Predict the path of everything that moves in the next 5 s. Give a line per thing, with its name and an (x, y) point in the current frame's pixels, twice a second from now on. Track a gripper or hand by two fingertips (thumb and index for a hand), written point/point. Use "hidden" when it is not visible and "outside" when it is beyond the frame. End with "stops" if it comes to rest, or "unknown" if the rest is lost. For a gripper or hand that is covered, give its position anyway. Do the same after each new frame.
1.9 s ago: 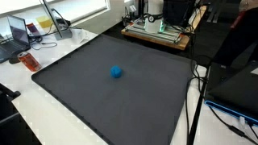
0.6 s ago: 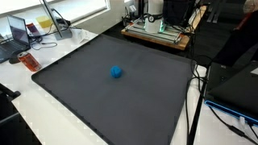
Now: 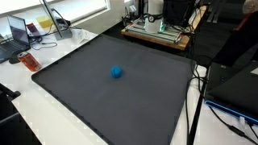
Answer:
gripper: outside (127, 5)/(146, 11) (116, 21)/(134, 27) (111, 34)/(130, 41) (107, 44)/(125, 51) (106, 55)/(123, 62) (106, 65)/(121, 73) (109, 60)/(124, 69) (121, 53)/(137, 64) (124, 54)/(139, 67) (127, 60)/(141, 73)

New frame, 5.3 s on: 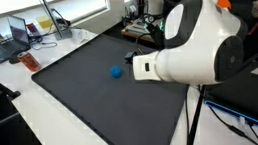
human hand: outside outside outside outside outside outside outside (224, 2)/(216, 8) (218, 2)/(214, 12) outside outside
gripper: (127, 62)/(140, 74) (120, 56)/(135, 69) (111, 52)/(129, 62) (105, 51)/(123, 58) (99, 49)/(115, 53) (93, 51)/(107, 53) (92, 55)/(103, 56) (92, 60)/(103, 60) (97, 63)/(106, 59) (100, 64)/(109, 60) (103, 62)/(113, 58)

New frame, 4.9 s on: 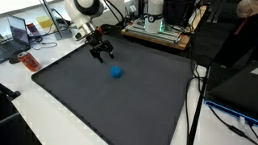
gripper: (103, 62)/(113, 58) (105, 56)/(117, 53) (107, 48)/(121, 49) (111, 45)/(125, 48) (118, 48)/(131, 52) (120, 50)/(131, 54) (118, 49)/(129, 54) (114, 46)/(126, 50) (109, 49)/(123, 52) (105, 47)/(120, 50) (105, 39)/(123, 42)

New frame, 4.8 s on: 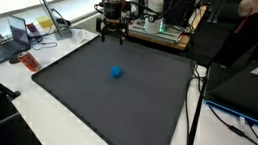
gripper: (104, 42)/(121, 44) (107, 38)/(124, 42) (107, 42)/(124, 45) (108, 54)/(124, 57) (110, 63)/(124, 66) (111, 66)/(124, 70) (110, 68)/(123, 73) (111, 70)/(122, 75) (113, 73)/(119, 76) (115, 74)/(117, 75) (113, 73)/(119, 76)

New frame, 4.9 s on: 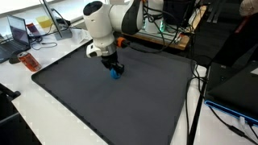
gripper: (113, 73)/(118, 75) (109, 70)/(120, 75) (107, 64)/(120, 70) (108, 56)/(121, 63) (109, 53)/(122, 60) (109, 53)/(122, 60) (110, 47)/(122, 56) (108, 47)/(116, 60) (107, 49)/(111, 65) (110, 53)/(111, 71) (113, 57)/(111, 74)

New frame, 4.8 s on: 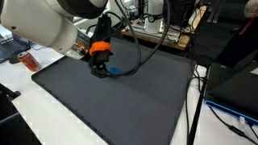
gripper: (111, 55)/(110, 73) (113, 57)/(110, 75) (112, 58)/(111, 76) (109, 59)/(108, 76) (110, 57)/(108, 74) (111, 57)/(108, 72) (114, 54)/(109, 68) (118, 49)/(112, 60) (122, 45)/(116, 52) (121, 44)/(115, 48) (120, 44)/(115, 48)

